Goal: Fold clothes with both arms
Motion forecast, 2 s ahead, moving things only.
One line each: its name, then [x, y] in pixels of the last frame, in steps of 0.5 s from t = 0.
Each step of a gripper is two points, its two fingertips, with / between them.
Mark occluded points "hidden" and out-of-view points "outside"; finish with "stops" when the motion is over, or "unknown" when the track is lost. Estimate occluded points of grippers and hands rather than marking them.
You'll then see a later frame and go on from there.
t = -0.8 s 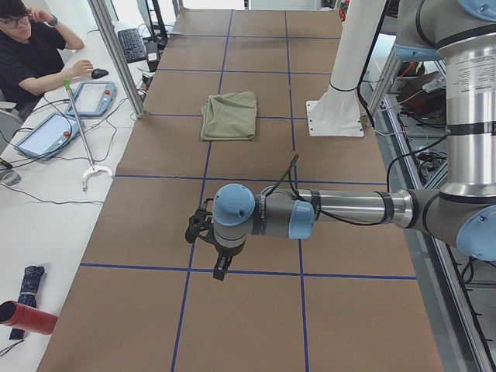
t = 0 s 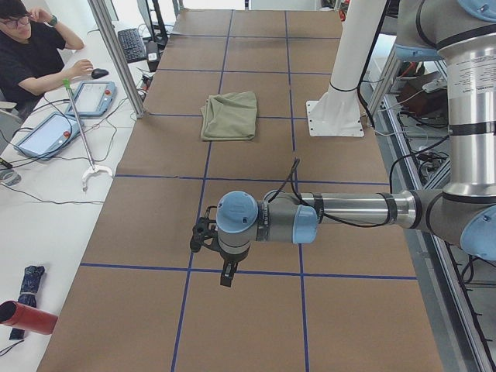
robot's left gripper: [228, 279]/[237, 251] [227, 274]/[236, 245] [225, 268]/[235, 240] stops

